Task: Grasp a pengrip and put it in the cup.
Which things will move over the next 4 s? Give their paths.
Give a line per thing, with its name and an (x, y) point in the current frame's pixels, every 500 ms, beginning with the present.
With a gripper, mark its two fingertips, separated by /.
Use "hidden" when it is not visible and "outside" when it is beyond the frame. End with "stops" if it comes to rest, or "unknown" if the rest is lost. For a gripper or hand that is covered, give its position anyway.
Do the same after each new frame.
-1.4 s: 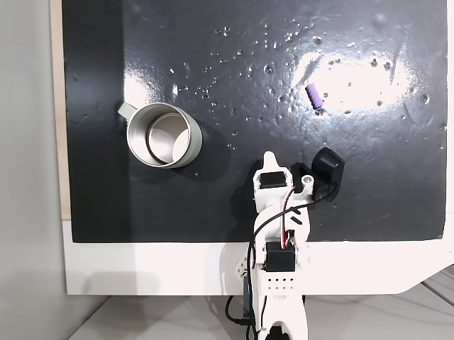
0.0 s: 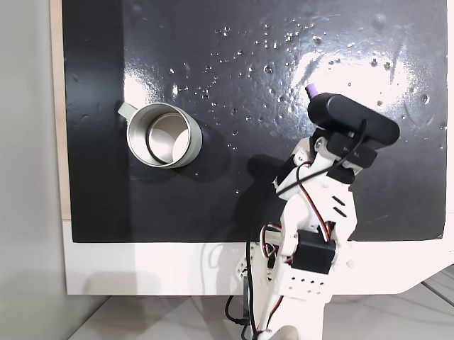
gripper: (317, 136)/(316, 136) (316, 120)/(302, 121) (317, 104)/(300, 108) (323, 96)/(306, 100) (321, 97)/(309, 100) (320, 99)/(319, 99) (265, 91)/(263, 91) (196, 97)/(195, 96) (159, 123)/(157, 123)

